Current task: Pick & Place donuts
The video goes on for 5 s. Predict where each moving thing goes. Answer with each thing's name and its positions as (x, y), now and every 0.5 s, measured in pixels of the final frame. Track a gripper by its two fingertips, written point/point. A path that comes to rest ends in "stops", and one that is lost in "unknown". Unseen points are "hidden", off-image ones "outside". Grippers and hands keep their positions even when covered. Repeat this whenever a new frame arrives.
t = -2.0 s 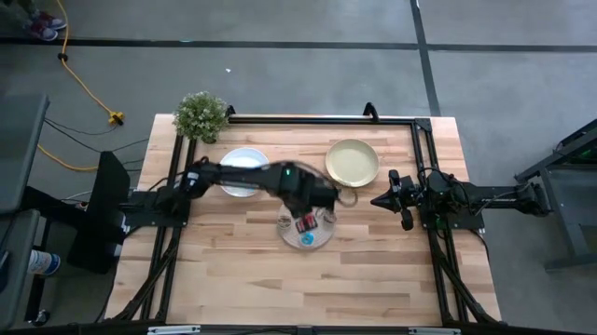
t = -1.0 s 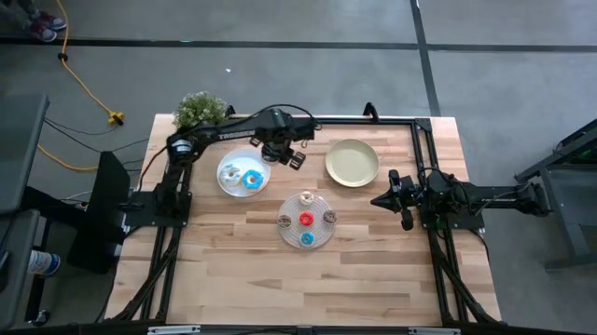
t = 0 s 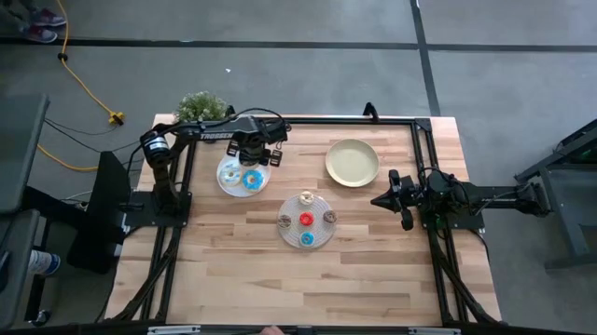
robot's left gripper: (252, 159)/(260, 161) (246, 159)/(258, 162) (248, 154)/(261, 157) (249, 149)/(261, 153) (255, 143)/(266, 151) (265, 157)/(272, 167) (260, 171)/(264, 183) (250, 174)/(249, 188) (246, 177)/(244, 192) (240, 180)/(238, 195) (238, 187)/(236, 201)

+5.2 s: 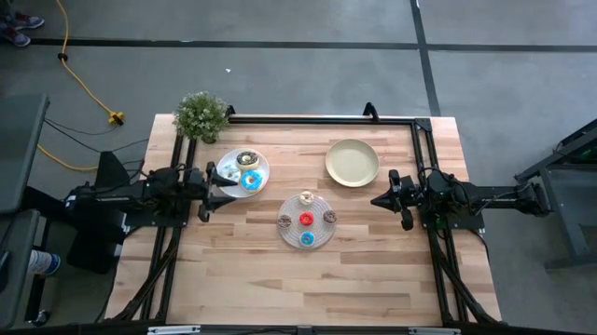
robot's right gripper: (371, 203)/(371, 203) (371, 203)/(371, 203) (371, 203)/(371, 203) (371, 203)/(371, 203) (371, 203)/(371, 203) (371, 203)/(371, 203) (371, 203)/(371, 203) (371, 202)/(371, 202) (372, 204)/(372, 203) (366, 203)/(365, 200) (346, 204)/(345, 199)

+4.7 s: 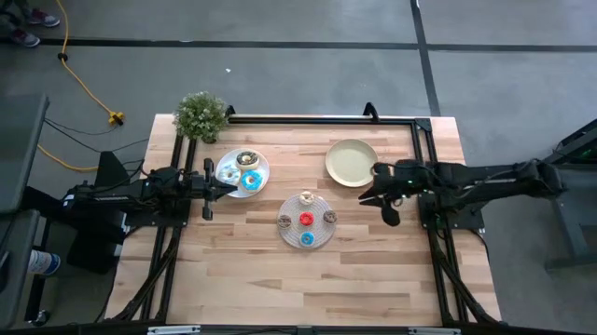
robot's right gripper: (359, 203)/(358, 199) (336, 203)/(335, 195) (307, 205)/(308, 190) (293, 218)/(291, 203) (291, 226)/(289, 211) (286, 225)/(286, 209) (288, 230)/(287, 213) (286, 231)/(286, 214) stops

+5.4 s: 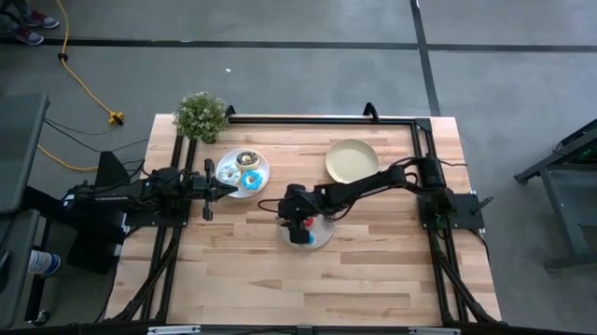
small striped brown donut: (283, 220) (293, 199) (324, 177) (340, 161) hidden hidden hidden hidden hidden hidden hidden
robot's right gripper: (282, 224)/(282, 213) (294, 204)/(295, 193) (328, 181)/(332, 171) (338, 165)/(345, 157) (337, 156)/(345, 149) (336, 163)/(343, 156) (335, 165)/(342, 159) (334, 167)/(343, 158) (332, 162)/(342, 152) (318, 168)/(322, 155) (324, 197)/(323, 181)

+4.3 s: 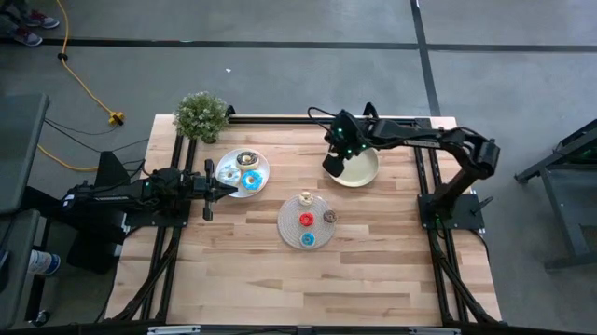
small chocolate sprinkled donut: (329, 217) (329, 217) (329, 217) (329, 217) (329, 217) (329, 217) (329, 217) (328, 216) (327, 214) (335, 197) (350, 178)
robot's right gripper: (323, 163)/(330, 152) (316, 182)/(317, 167) (334, 208)/(330, 192) (335, 224)/(329, 208) (335, 225)/(329, 209) (331, 223)/(327, 207) (331, 225)/(327, 210) (329, 224)/(327, 210) (326, 221)/(325, 208) (334, 204)/(334, 191) (348, 183)/(352, 172)

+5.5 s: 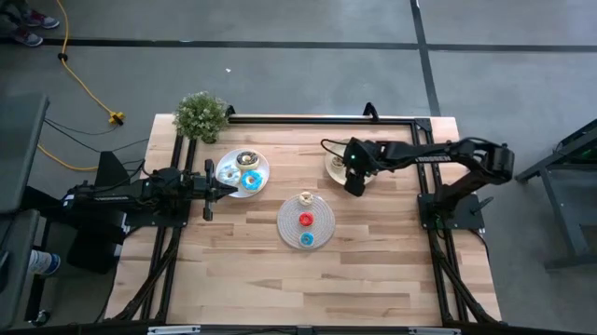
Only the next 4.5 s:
robot's right gripper: (349, 178)/(354, 167) (341, 177)/(346, 167) (339, 176)/(345, 166) (339, 178)/(345, 166) (338, 178)/(345, 165) (336, 172)/(344, 159) (333, 176)/(340, 162) (330, 185)/(334, 170) (332, 189)/(332, 171) (330, 198)/(323, 179)

